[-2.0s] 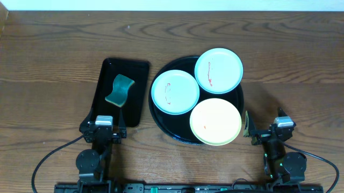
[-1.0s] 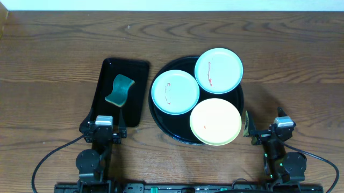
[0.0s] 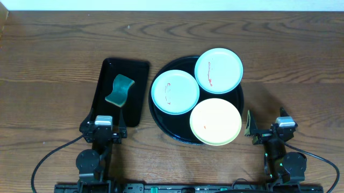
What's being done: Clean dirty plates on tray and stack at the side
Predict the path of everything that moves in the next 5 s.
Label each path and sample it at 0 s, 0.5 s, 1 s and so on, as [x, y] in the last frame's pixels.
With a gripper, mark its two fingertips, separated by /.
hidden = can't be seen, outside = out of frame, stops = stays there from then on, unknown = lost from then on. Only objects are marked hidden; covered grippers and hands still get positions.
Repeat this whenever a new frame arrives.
robot's left gripper: [93, 110]/[119, 110] [93, 105]/[119, 105] [97, 91]/[123, 90] [111, 86]/[134, 83] [113, 82]/[135, 78] [83, 87]/[108, 77] [83, 87]/[107, 77] [85, 82]/[108, 75] [102, 86]/[121, 86] [111, 95]/[124, 96] [114, 91]/[122, 92]
robot's right gripper: [249, 110]/[279, 108] [252, 108]/[283, 105] [256, 89]/[289, 87] [250, 74]/[282, 70] [231, 67]/[251, 65] [201, 83]/[211, 84] [195, 93]/[198, 94] [197, 92]/[197, 92] stops

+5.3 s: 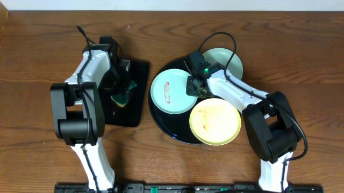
green and yellow sponge: [123, 92] [126, 83] [142, 79] [161, 87] [164, 86] [167, 80] [171, 88] [168, 86] [166, 96] [173, 83] [167, 67]
robot's left gripper: [121, 93]/[122, 93] [119, 85]/[120, 85] [145, 83]/[146, 83] [156, 87]/[158, 87] [166, 94]/[167, 94] [162, 77]/[163, 76] [169, 97]/[170, 97] [165, 80]/[166, 80] [165, 98]/[166, 98] [170, 82]/[171, 82] [160, 60]/[161, 60]

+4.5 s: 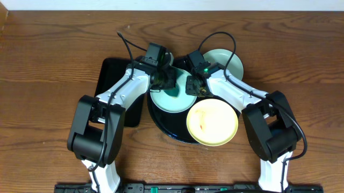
green and yellow sponge: [173, 83] [167, 67] [170, 71] [149, 65] [129, 75] [119, 84] stops
light blue plate: [174, 90] [174, 90] [174, 90] [174, 90] [167, 93] [169, 89] [180, 75] [183, 60] [189, 56] [184, 71] [211, 71]
robot's left gripper: [170, 82]/[171, 82] [160, 60]/[161, 60] [168, 70]/[169, 70] [147, 64]/[148, 64] [118, 85]/[120, 85] [115, 84]/[116, 84] stops
robot's right gripper: [196, 90]/[196, 90] [196, 90]/[196, 90] [196, 90]/[196, 90] [196, 90]/[196, 90] [190, 93]/[190, 93] [192, 82]/[192, 82] [202, 71]/[202, 71] [204, 61]/[204, 61] [206, 59]/[206, 59] [201, 70]/[201, 70] [233, 67]/[233, 67]

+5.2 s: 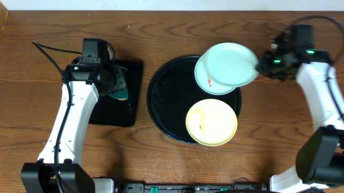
light blue plate: [231, 65] [293, 75] [278, 89] [272, 95] stops
yellow plate: [212, 122] [212, 122] [212, 122] [212, 122] [211, 122] [204, 121] [195, 120] [188, 116] [182, 110] [177, 105] [174, 102]
robot's right gripper: [260, 68]/[260, 68] [318, 89]/[318, 89] [295, 107]/[295, 107] [288, 102]/[293, 107] [240, 106]/[245, 108] [231, 125]/[233, 126] [221, 122]/[227, 123] [208, 120]/[215, 120] [205, 113]/[205, 113] [195, 96]/[201, 96] [193, 107]/[201, 109]

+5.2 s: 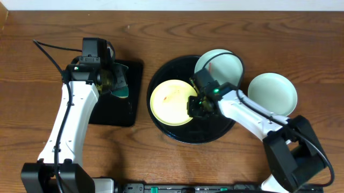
green and yellow sponge: [120, 81] [123, 80] [132, 79] [143, 79] [148, 81] [157, 90] [168, 100] [176, 100] [180, 102] [177, 107] [173, 106]
yellow plate: [174, 102] [178, 107] [179, 108] [178, 108] stops
robot's left gripper: [116, 82]/[117, 82] [122, 80]/[124, 80] [127, 80]/[128, 80] [140, 80]/[142, 80] [142, 81]/[143, 81] [158, 91]/[159, 91] [162, 103]/[164, 103] [173, 104]/[174, 103] [169, 101]/[170, 101] [163, 107]/[165, 106] [165, 112]/[166, 112]
robot's right gripper: [189, 113]/[194, 114] [190, 116]/[196, 118] [195, 117]/[202, 118] [196, 122]/[201, 123] [200, 113]/[200, 113] [200, 111]/[200, 111] stops

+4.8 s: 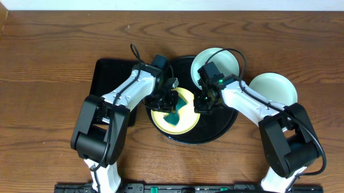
green and yellow sponge: [175, 110] [172, 100] [163, 92] [145, 88] [127, 85] [120, 83] stops
light blue plate: [215, 70] [223, 75] [227, 78] [227, 77] [226, 76] [223, 75] [221, 73] stops
yellow plate: [176, 110] [175, 105] [175, 102] [175, 102] [174, 102] [176, 106] [180, 100] [182, 89] [186, 75] [190, 79] [192, 87]
robot's left gripper: [172, 112]/[173, 112] [164, 103]/[165, 103] [167, 83]/[168, 82] [126, 69]/[127, 69] [113, 81]/[115, 81] stops
robot's right gripper: [199, 110]/[199, 110] [198, 110]/[198, 110] [198, 110]/[198, 110] [198, 106]/[198, 106] [194, 102]/[198, 102] [197, 107]/[197, 107] [203, 95]/[203, 95] [206, 85]/[206, 85] [208, 75]/[208, 75] [214, 72]/[214, 72] [212, 87]/[212, 87]

